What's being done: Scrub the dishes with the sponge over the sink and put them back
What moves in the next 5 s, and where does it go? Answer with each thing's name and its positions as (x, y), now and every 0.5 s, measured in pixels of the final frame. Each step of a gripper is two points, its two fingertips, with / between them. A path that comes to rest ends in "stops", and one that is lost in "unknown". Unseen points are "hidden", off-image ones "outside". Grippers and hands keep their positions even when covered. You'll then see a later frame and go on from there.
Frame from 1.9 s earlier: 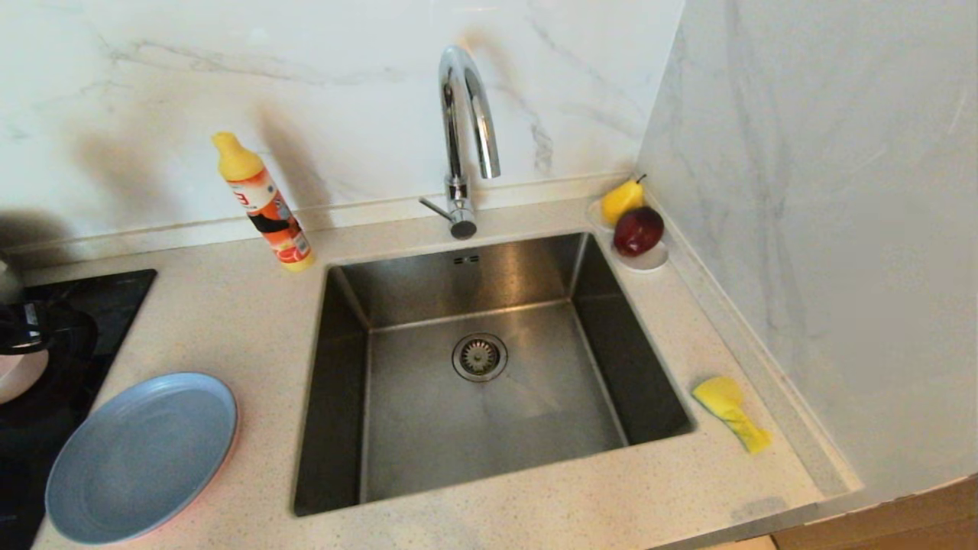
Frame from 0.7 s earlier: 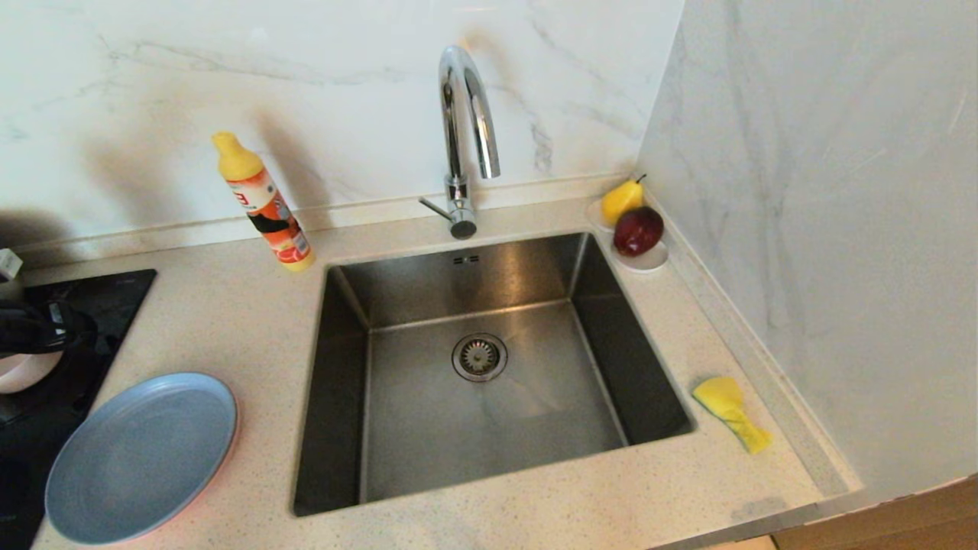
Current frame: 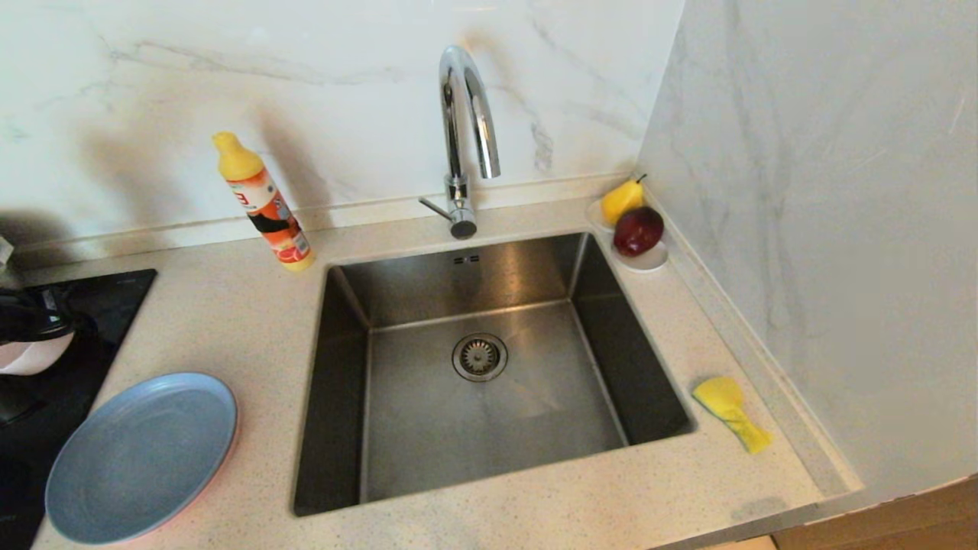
pink bowl: (21, 339) (45, 325) (80, 346) (118, 369) (136, 374) (134, 379) (129, 398) (126, 424) (131, 428) stops
robot's left gripper: (66, 319)/(68, 318) (87, 294)/(88, 294) (123, 322)/(125, 322) (172, 347)/(173, 346) (192, 361)/(193, 361) (190, 363)/(192, 362) (179, 391)/(180, 391) (180, 411)/(181, 411) (155, 411)/(200, 405) (98, 356)/(149, 338) (14, 356)/(16, 356)

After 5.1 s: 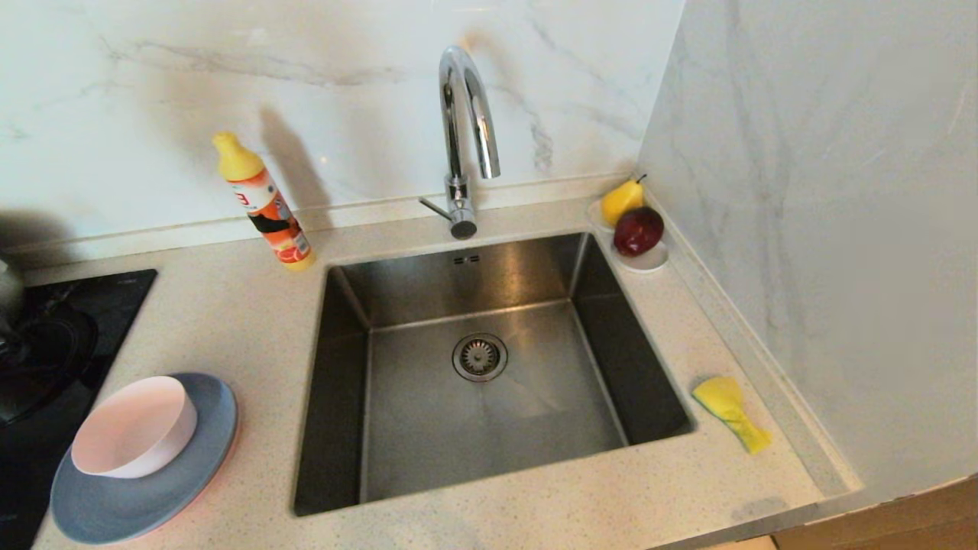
teal bowl: hidden hidden hidden hidden hidden hidden hidden hidden (63, 409) (99, 433) (105, 433)
robot's left gripper: (0, 360)/(1, 359) outside outside outside outside/(8, 432) outside outside (22, 388)/(24, 388) (131, 368)/(133, 368) (159, 408)/(161, 407) (156, 396)/(158, 396)

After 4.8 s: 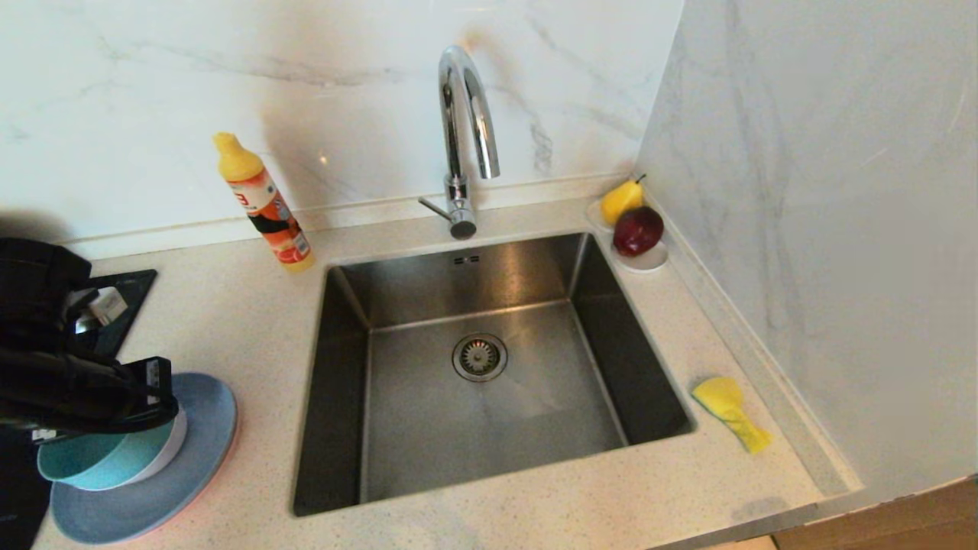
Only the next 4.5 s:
teal bowl: (105, 437) (105, 427) (107, 419) (112, 419) stops
robot's left gripper: (162, 409)/(163, 409) (154, 383)/(155, 383) (157, 394)/(159, 393) (144, 396)/(180, 385) (106, 357)/(171, 335) (106, 280)/(107, 280) outside outside outside outside

